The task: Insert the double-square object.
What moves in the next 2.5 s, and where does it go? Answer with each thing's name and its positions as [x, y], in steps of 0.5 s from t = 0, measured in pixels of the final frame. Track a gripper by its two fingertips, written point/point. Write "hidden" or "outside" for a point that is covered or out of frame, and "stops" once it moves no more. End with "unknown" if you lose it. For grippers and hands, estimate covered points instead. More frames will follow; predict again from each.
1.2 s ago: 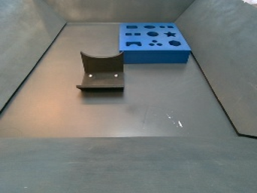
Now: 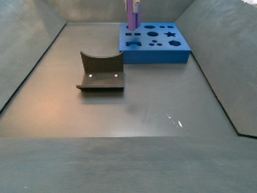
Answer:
purple double-square peg: [134, 13] [135, 15] [136, 15] [133, 16] [133, 19] [133, 27]
robot gripper: [136, 12]/[127, 10] [134, 15]/[129, 13] [133, 16]/[131, 13] [128, 17]/[129, 14] [128, 19]/[129, 16] [128, 27]/[129, 25]

